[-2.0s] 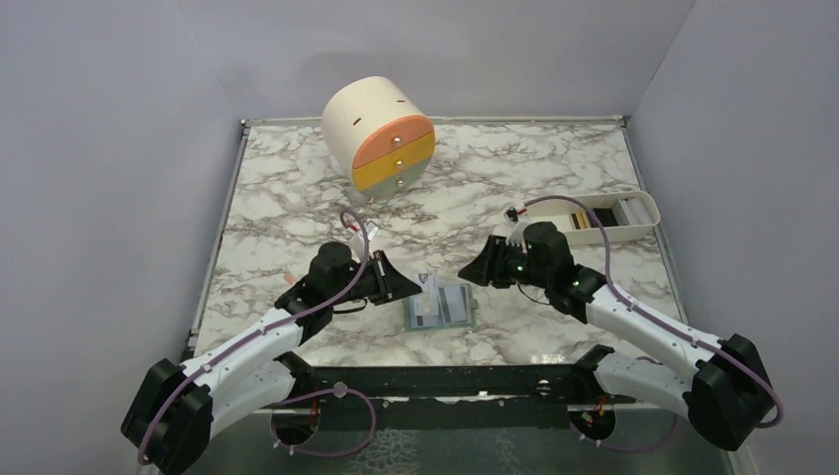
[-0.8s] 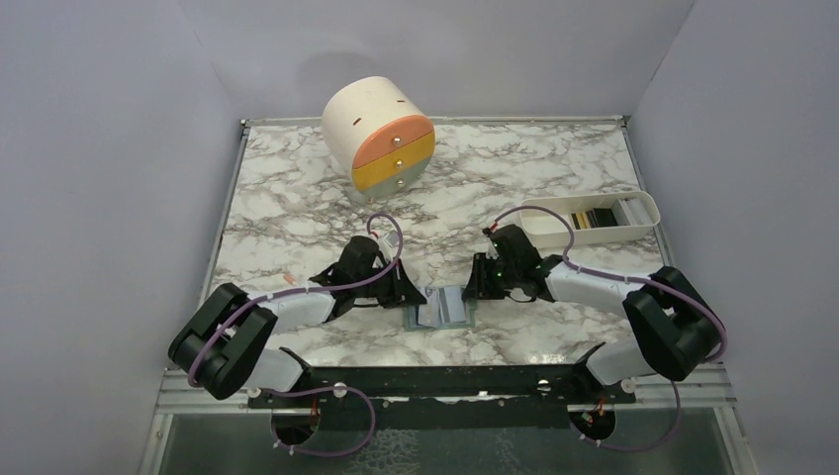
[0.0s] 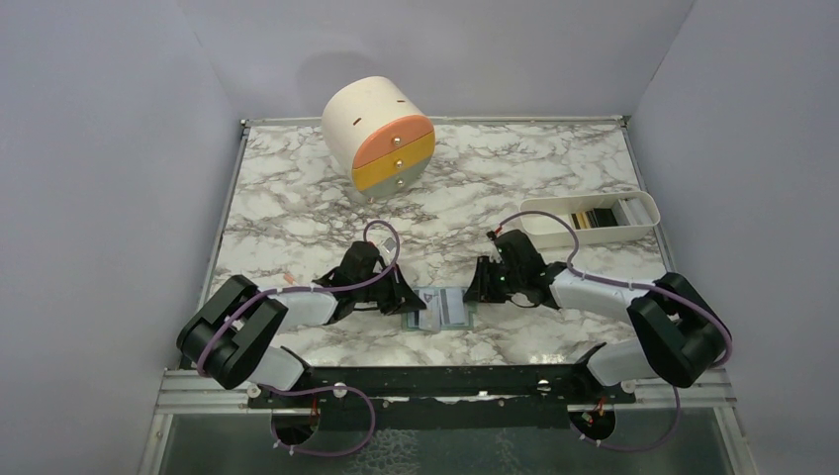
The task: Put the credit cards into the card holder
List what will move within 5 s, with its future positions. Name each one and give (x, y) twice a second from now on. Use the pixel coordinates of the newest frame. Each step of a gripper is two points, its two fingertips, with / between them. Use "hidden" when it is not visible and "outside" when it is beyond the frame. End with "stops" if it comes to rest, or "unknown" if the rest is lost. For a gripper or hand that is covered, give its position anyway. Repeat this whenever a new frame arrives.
green card holder: (438, 308) (437, 308) (437, 308) (437, 308) (438, 308) (440, 309) (440, 310) (439, 310) (434, 312) (427, 311) (414, 306)
silver credit card: (430, 310) (433, 308) (434, 308) (435, 308) (437, 308) (441, 309) (445, 310) (449, 310) (449, 312) (443, 311) (431, 307)
robot's left gripper: (425, 305)/(425, 305) (429, 302)/(429, 302) (429, 303)/(429, 303) (430, 302)/(430, 302) (431, 300)/(431, 300) (437, 301)/(437, 301) (430, 302)/(438, 299) (435, 304)/(444, 301) (440, 307)/(448, 305) (420, 300)/(435, 296) (382, 296)/(401, 289)
robot's right gripper: (465, 298)/(471, 299) (467, 301)/(472, 301) (467, 301)/(472, 301) (467, 300)/(472, 301) (469, 303)/(474, 303) (471, 303)/(476, 304) (473, 302)/(482, 304) (474, 308)/(480, 309) (467, 307)/(472, 308) (467, 317)/(475, 318) (439, 325)/(446, 324)

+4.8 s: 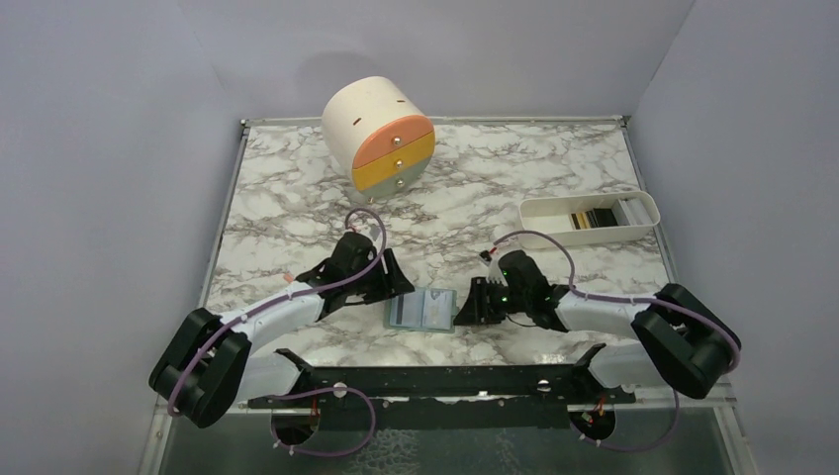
green card holder: (421, 310) (404, 299) (405, 299) (404, 299) (401, 297) (399, 294) (401, 295) (400, 294) (397, 293) (396, 293) (403, 293)
silver credit card: (438, 310) (420, 302) (421, 302) (420, 303) (416, 301) (413, 297) (415, 295) (412, 291) (405, 290) (408, 294) (410, 296)
robot's left gripper: (396, 294)/(413, 288) (379, 298)/(398, 290) (369, 292)/(386, 282) (365, 295)/(384, 284) (366, 292)/(384, 281) (366, 292)/(384, 281) (363, 293)/(382, 281) (363, 290)/(381, 279) (366, 288)/(381, 279) (368, 287)/(382, 279) (384, 288)/(392, 279)
robot's right gripper: (455, 321)/(462, 321) (429, 318)/(436, 315) (439, 297)/(443, 286) (438, 309)/(441, 295) (432, 311)/(434, 296) (430, 303)/(431, 296) (429, 295)/(429, 292) (425, 292)/(426, 290) (419, 287)/(421, 283) (416, 288)/(417, 284) (413, 290)/(414, 286)

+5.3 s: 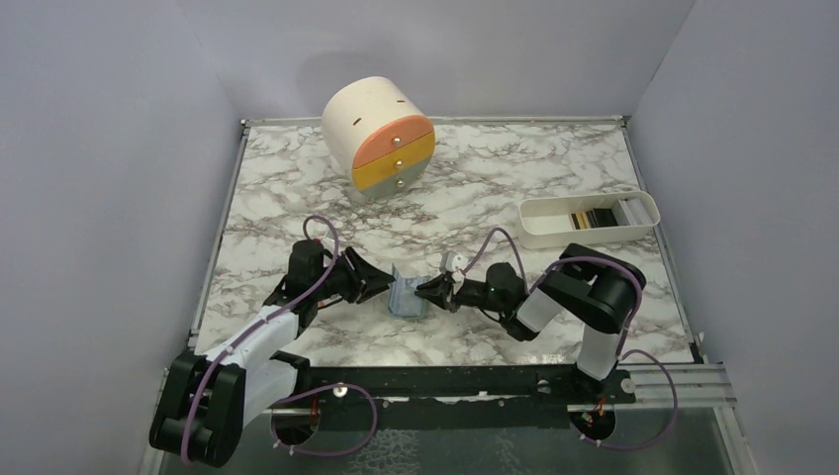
green card holder: (408, 294) (416, 298) (418, 295) (419, 295) (421, 295) (422, 295) (422, 297) (424, 299) stops
robot's left gripper: (389, 283)/(393, 277) (399, 287)/(400, 285) (399, 293)/(402, 291) (403, 295)/(406, 293) (403, 295)/(406, 293) (408, 287)/(412, 285) (414, 291)/(419, 288) (417, 292)/(422, 290) (420, 293)/(425, 291) stops
robot's right gripper: (414, 292)/(415, 289) (424, 302)/(425, 299) (426, 292)/(427, 289) (425, 287)/(426, 284) (424, 287)/(425, 284) (424, 288)/(425, 285) (424, 287)/(425, 284) (432, 302)/(437, 290) (443, 280)/(450, 269) (441, 289)/(453, 284) (438, 296)/(447, 294)

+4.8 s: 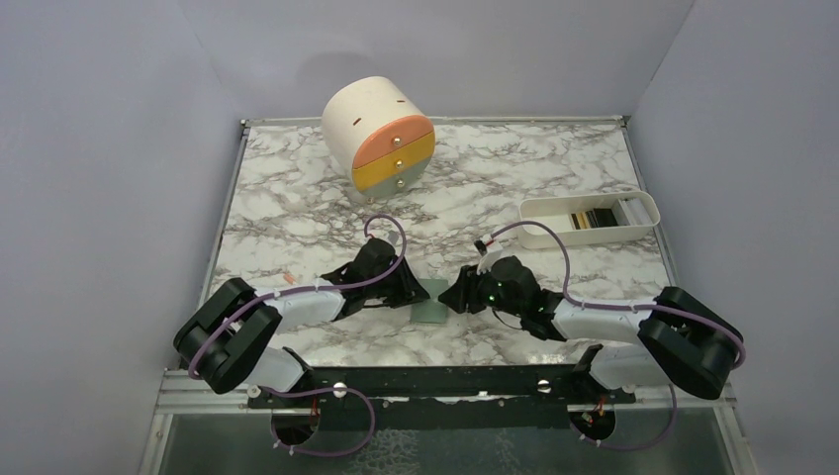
robot's left gripper: (423, 297)/(428, 295) (421, 297)/(425, 295) (403, 297)/(412, 294) (408, 299)/(415, 297) stops
robot's right gripper: (440, 296)/(449, 293) (437, 297)/(444, 296) (432, 297)/(438, 296) stops

